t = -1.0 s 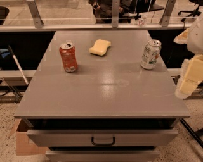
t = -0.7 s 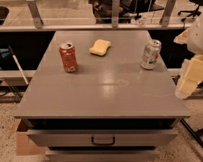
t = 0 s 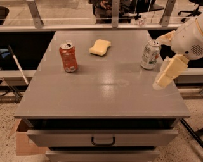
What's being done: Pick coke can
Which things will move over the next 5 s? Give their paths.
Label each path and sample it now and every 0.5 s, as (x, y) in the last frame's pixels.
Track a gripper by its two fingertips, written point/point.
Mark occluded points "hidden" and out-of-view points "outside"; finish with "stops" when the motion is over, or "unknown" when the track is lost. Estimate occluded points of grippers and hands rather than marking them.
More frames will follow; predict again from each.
red coke can: (69, 57) (69, 57) (69, 57) (69, 57) (69, 57) (69, 57) (69, 57) (69, 57) (69, 57) (65, 58) (63, 52)
robot gripper: (156, 87)/(157, 40) (141, 81)/(141, 38) (126, 76)/(125, 37) (110, 75)/(114, 37) (95, 75)/(102, 37) (82, 73)/(94, 37) (77, 70)/(93, 36) (72, 67)/(90, 39) (67, 68)/(83, 46) (62, 66)/(72, 52) (60, 61)/(67, 49)

